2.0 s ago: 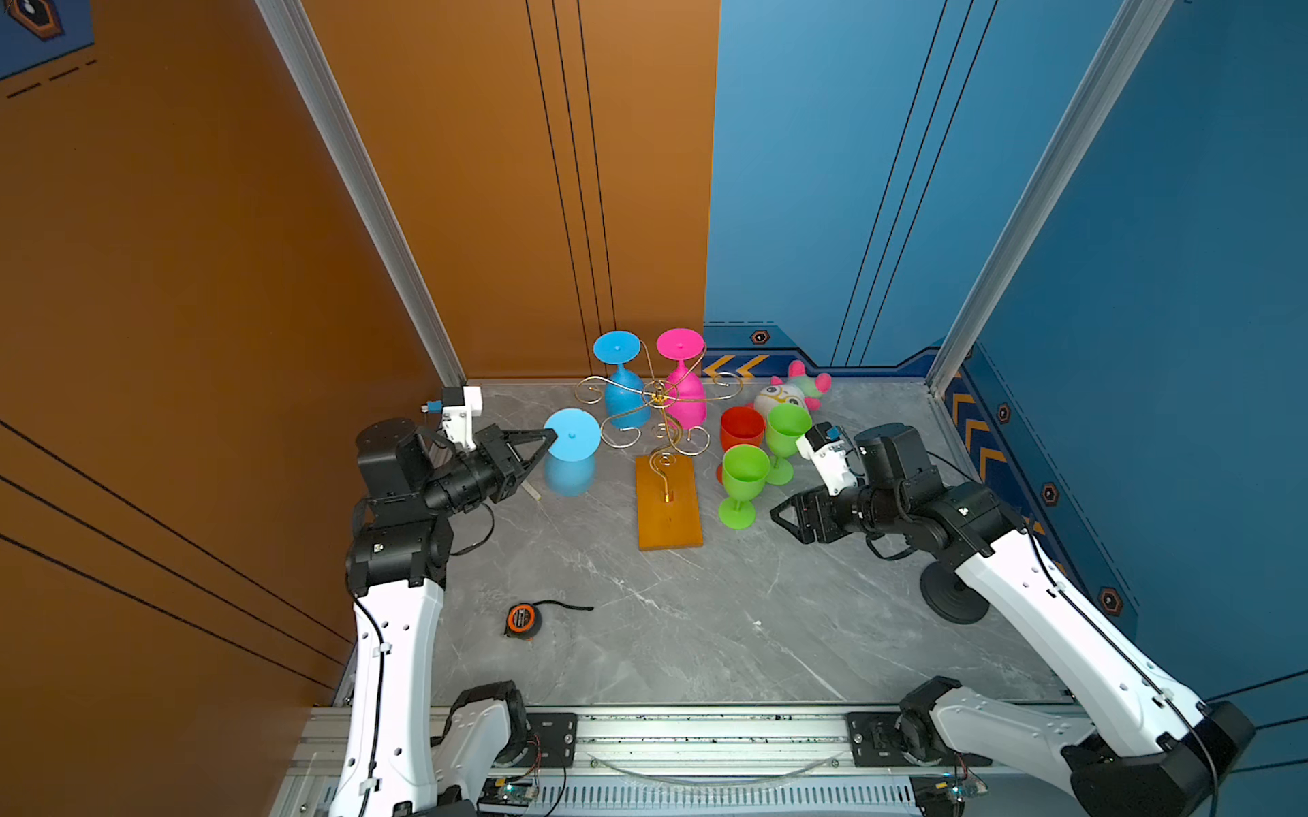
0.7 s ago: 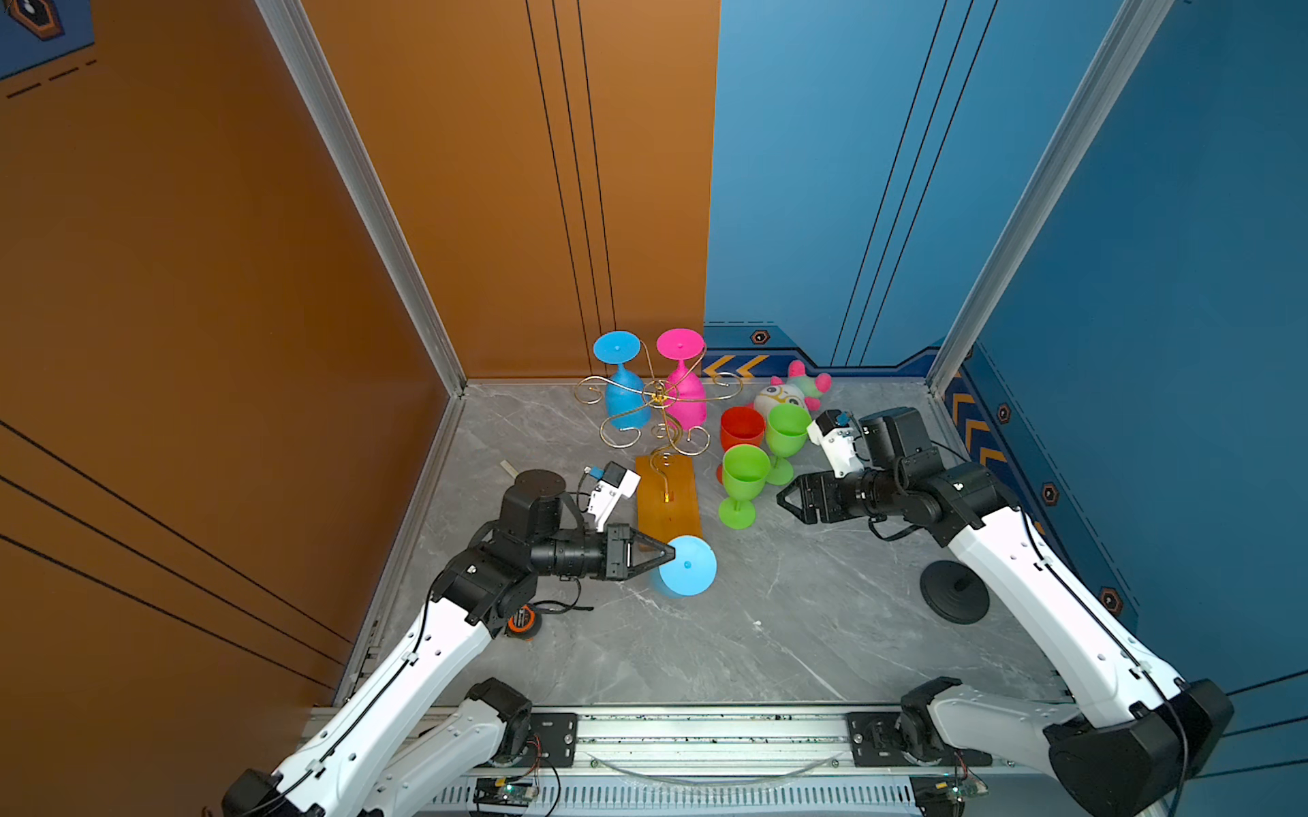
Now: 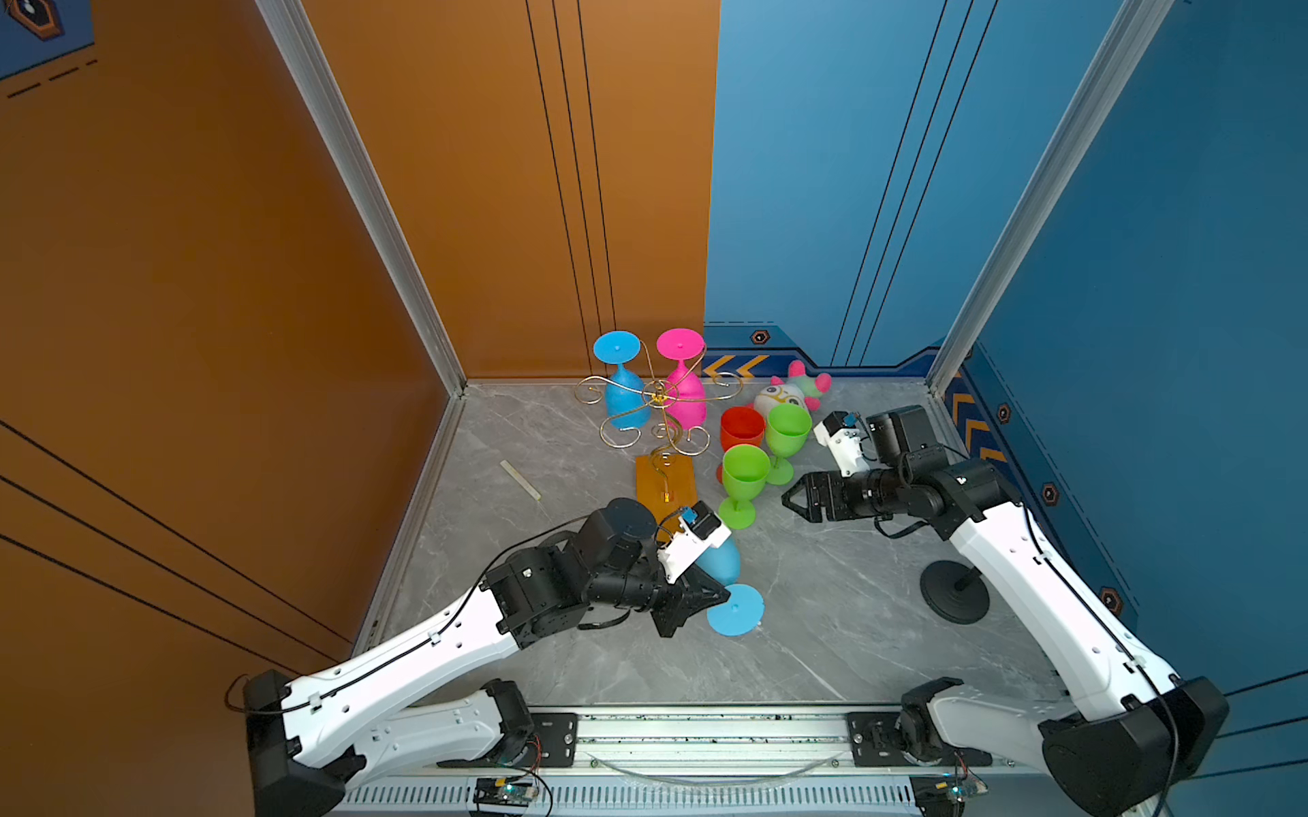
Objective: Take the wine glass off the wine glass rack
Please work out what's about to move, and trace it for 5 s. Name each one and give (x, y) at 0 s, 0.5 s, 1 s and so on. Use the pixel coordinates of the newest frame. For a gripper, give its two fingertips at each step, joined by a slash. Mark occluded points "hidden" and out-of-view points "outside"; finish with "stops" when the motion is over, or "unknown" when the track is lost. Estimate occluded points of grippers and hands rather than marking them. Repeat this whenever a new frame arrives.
light blue wine glass: (721, 580) (715, 562) (711, 545) (706, 536) (712, 526) (715, 523) (717, 523) (717, 524) (717, 524) stops
robot's left gripper: (726, 594)/(727, 596) (718, 612)/(719, 615) (707, 618)/(707, 621) (692, 607)/(692, 609) (694, 593)/(693, 594) (692, 584)/(691, 585) (688, 583)/(687, 584) (685, 581)/(684, 582) (682, 580)/(681, 581) (682, 579)/(674, 586) (679, 571)/(669, 593)
robot's right gripper: (784, 500)/(820, 498) (783, 486)/(818, 486) (773, 470)/(804, 470) (751, 482)/(778, 480) (739, 482)/(762, 479) (738, 484)/(754, 482) (740, 489)/(751, 488) (743, 496)/(748, 495) (746, 497)/(747, 497) (746, 498)/(747, 497) (755, 491)/(756, 491)

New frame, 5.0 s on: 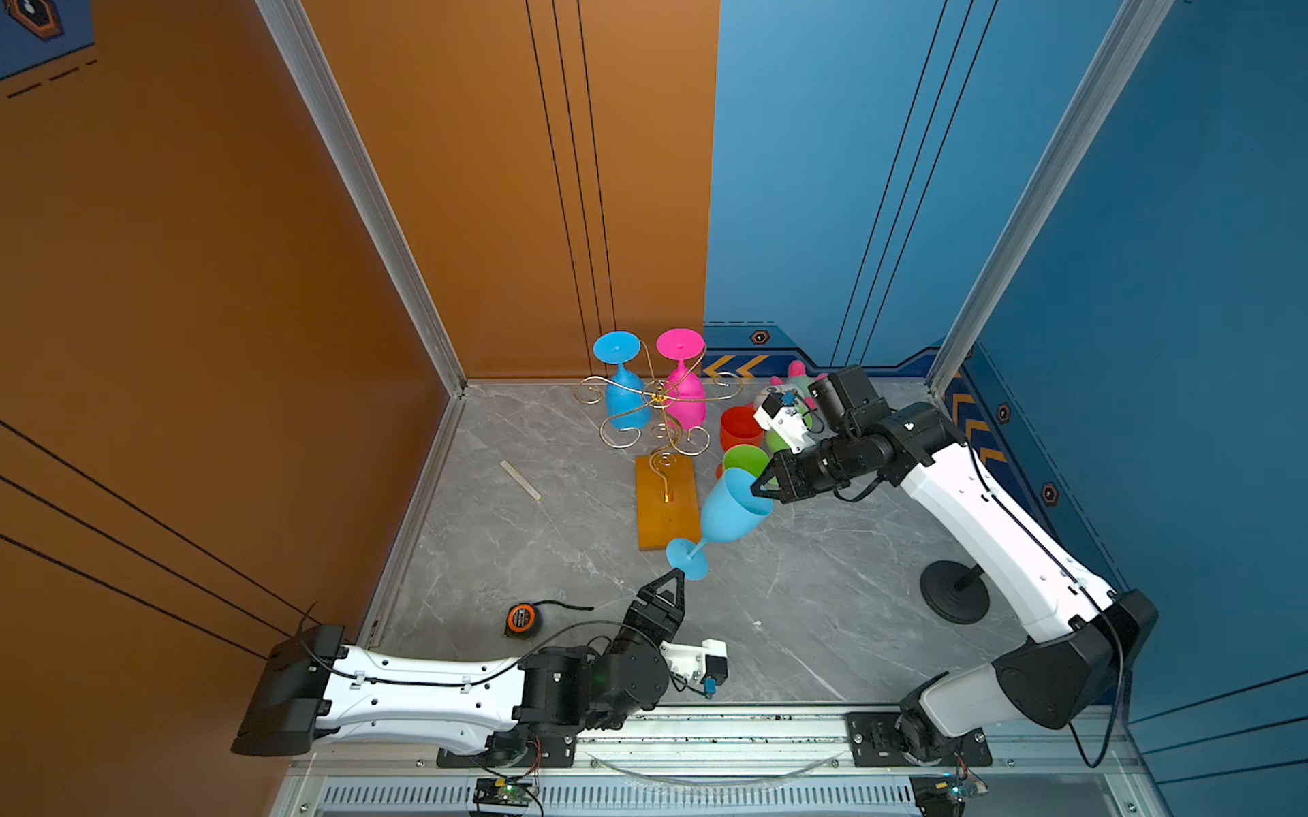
light blue wine glass: (726, 519) (740, 519) (764, 517) (790, 512) (802, 504) (800, 494) (792, 487) stops
robot's left gripper: (679, 572)/(670, 592) (659, 550)/(669, 590) (592, 520)/(636, 559) (559, 524)/(611, 554) (554, 526)/(610, 555) (553, 526)/(609, 554) (553, 526)/(608, 554) (552, 526)/(608, 553) (552, 526)/(608, 553) (550, 527)/(606, 553) (539, 525)/(597, 546)
robot's right gripper: (754, 491)/(755, 491) (766, 492)/(767, 492) (789, 495)/(791, 495) (819, 484)/(820, 484) (831, 478)/(832, 478) (825, 474)/(826, 474) (816, 464)/(817, 464) (813, 459)/(814, 459) (807, 459)/(818, 458) (803, 449)/(830, 447) (785, 425)/(817, 424)

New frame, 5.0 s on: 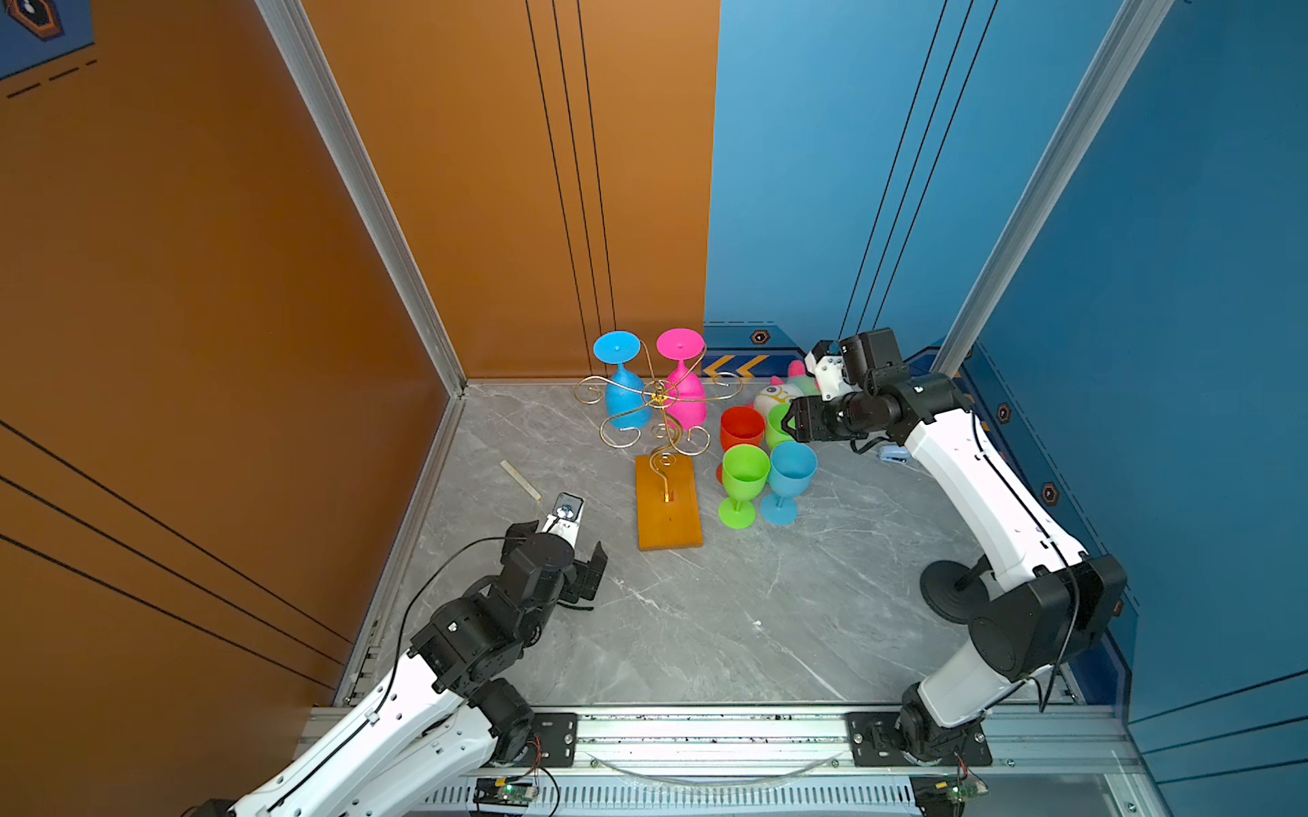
robot's right gripper: (784, 425)/(816, 423) (770, 394)/(800, 396) (747, 345)/(767, 354) (720, 332)/(737, 343) (701, 331)/(715, 341) (689, 338)/(701, 348) (691, 340)/(703, 346) (696, 337)/(705, 340) stops

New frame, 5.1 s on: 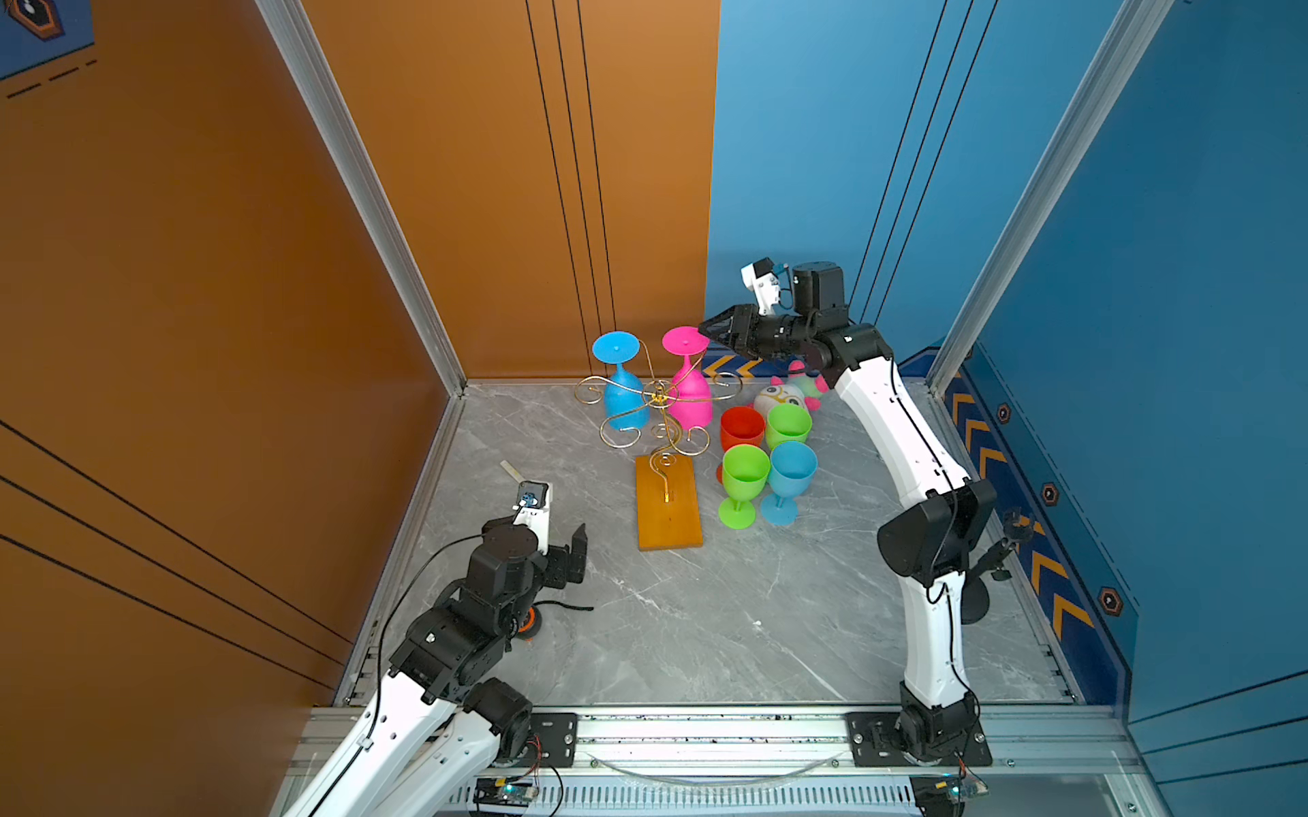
pink wine glass: (689, 380) (688, 378) (686, 376) (685, 374) (690, 372) (695, 370) (703, 362) (712, 350) stops

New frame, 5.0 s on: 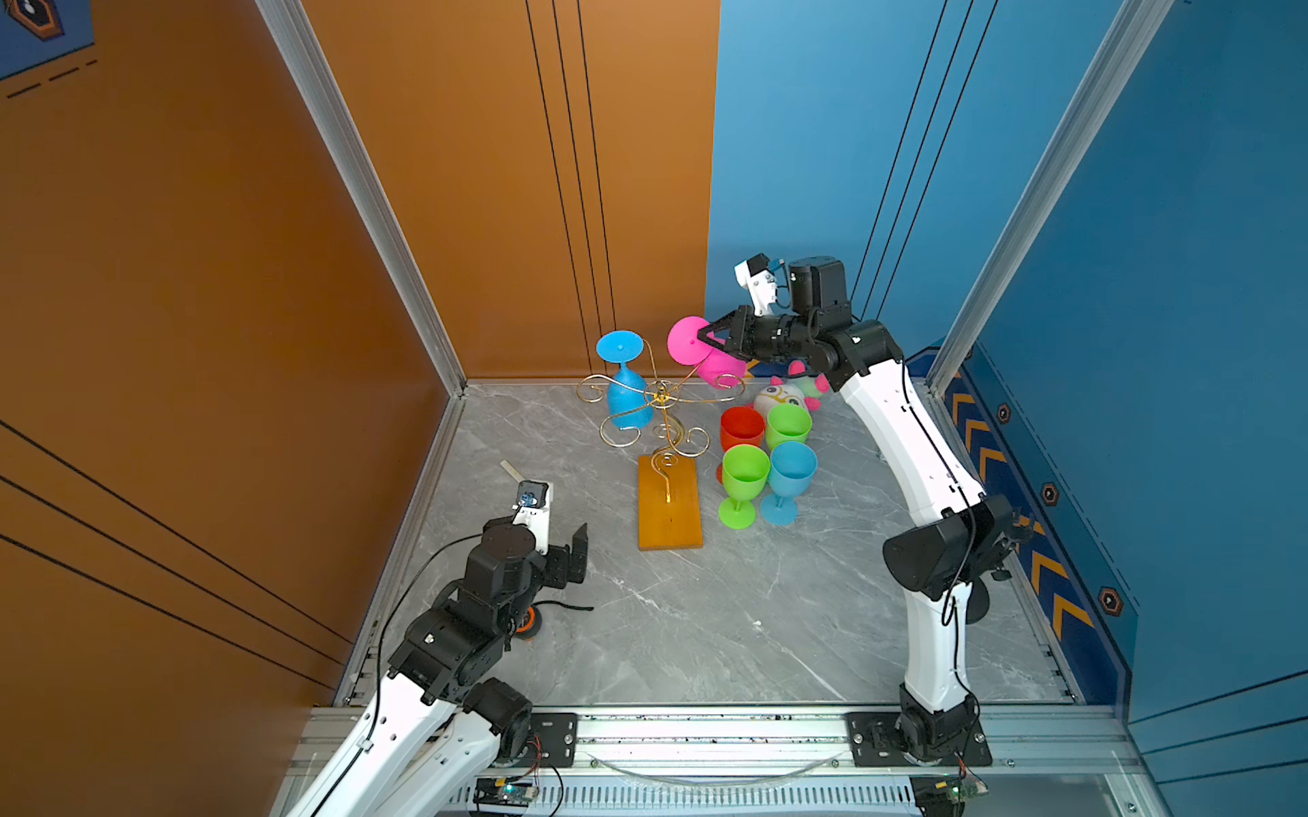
pink wine glass: (709, 351) (703, 364) (679, 357) (668, 348) (685, 327) (741, 310) (791, 340) (796, 420) (771, 494) (726, 523) (694, 530)
robot's left gripper: (525, 517)/(584, 527) (526, 516)/(585, 527) (526, 516)/(586, 527) (526, 516)/(585, 527) (526, 516)/(586, 527) (541, 517)/(597, 531) (572, 518)/(622, 539) (608, 513)/(644, 539) (642, 512)/(660, 532) (653, 526)/(662, 538) (662, 539)/(668, 546)
robot's right gripper: (701, 334)/(702, 334) (695, 343)/(696, 344) (678, 335)/(679, 336) (669, 324)/(669, 325) (687, 303)/(688, 303) (741, 302)/(742, 302) (809, 315)/(810, 315) (799, 416)/(801, 415) (767, 494)/(768, 493) (724, 526)/(725, 525) (693, 529)/(694, 528)

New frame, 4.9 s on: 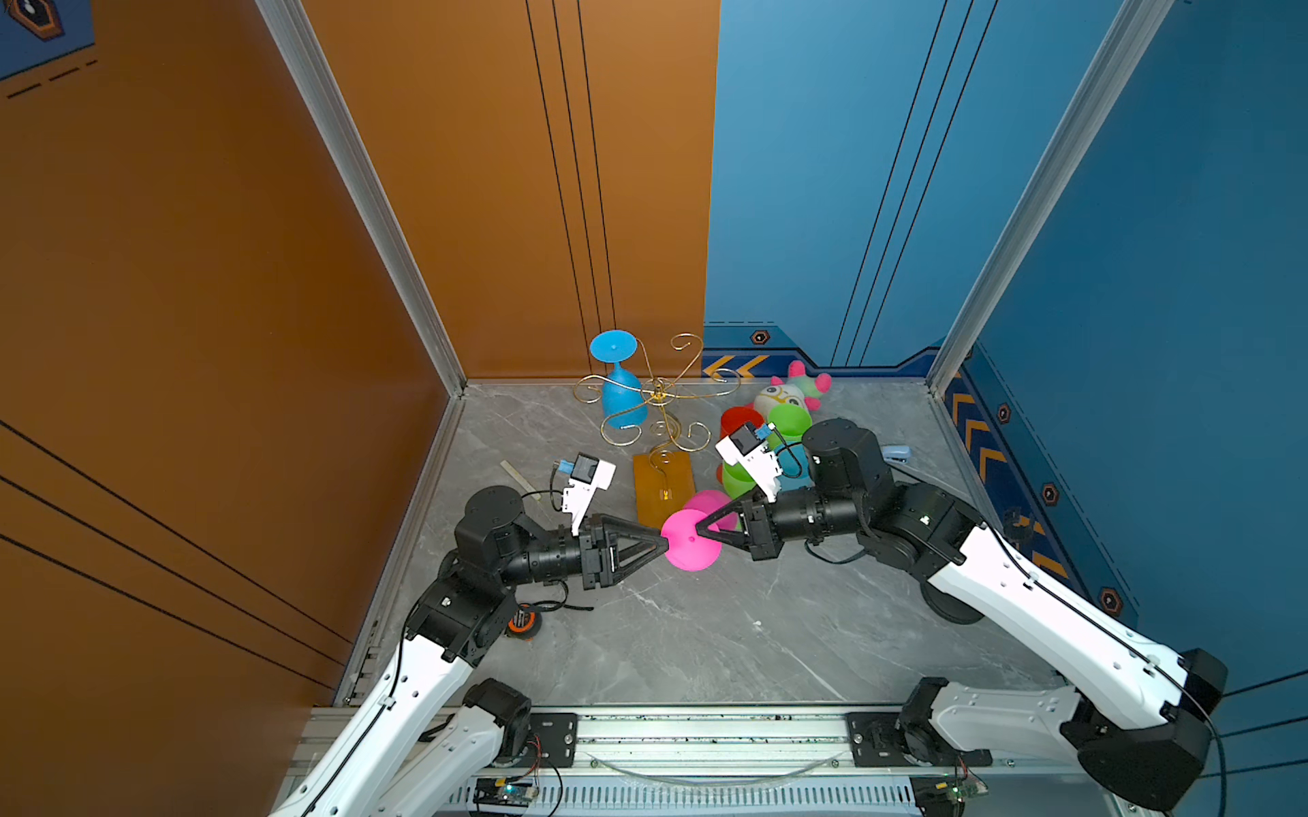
pink wine glass: (699, 531) (689, 529) (685, 529) (688, 545) (694, 572) (702, 574) (705, 565) (704, 561) (704, 558) (707, 554) (721, 546)
robot's left gripper: (660, 535)/(666, 545) (668, 545)/(671, 548) (672, 549)/(672, 549) (675, 564)/(676, 565) (686, 614)/(686, 616) (693, 643)/(693, 645) (684, 638)/(684, 641) (677, 624)/(677, 626) (667, 610)/(666, 612) (664, 601)/(662, 609) (665, 597)/(668, 637)
robot's right gripper: (698, 529)/(699, 528) (689, 526)/(690, 525) (688, 529)/(688, 528) (707, 518)/(716, 510) (744, 501)/(760, 498) (745, 499)/(766, 504) (737, 494)/(759, 501) (723, 506)/(743, 510) (722, 517)/(730, 519) (729, 522)/(730, 522) (745, 510)/(746, 509)

